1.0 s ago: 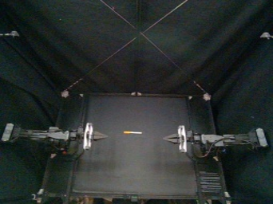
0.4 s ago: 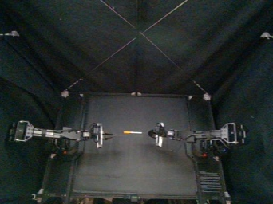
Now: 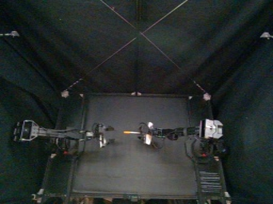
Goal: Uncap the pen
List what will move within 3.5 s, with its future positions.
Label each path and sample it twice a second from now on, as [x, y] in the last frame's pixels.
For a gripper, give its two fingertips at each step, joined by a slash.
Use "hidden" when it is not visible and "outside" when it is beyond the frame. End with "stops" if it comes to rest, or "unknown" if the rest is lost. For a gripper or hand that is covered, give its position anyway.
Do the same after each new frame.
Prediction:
white pen body: [135, 133] [135, 132] [135, 132] [135, 135] [134, 138] [139, 138] [142, 138] [142, 138]
orange pen cap: [127, 132] [128, 131] [127, 131] [127, 134] [126, 137] [122, 137] stops
left gripper: [114, 129]/[115, 140] [116, 129]/[117, 140] [119, 129]/[119, 141] [123, 133]/[123, 139] [127, 136]/[127, 138] [122, 136]/[122, 138] stops
right gripper: [139, 130]/[138, 137] [139, 132]/[138, 134] [139, 132]/[139, 134] [139, 134]/[139, 136] [139, 137]/[139, 139] [145, 137]/[145, 140] [147, 137]/[147, 139] [147, 137]/[147, 139]

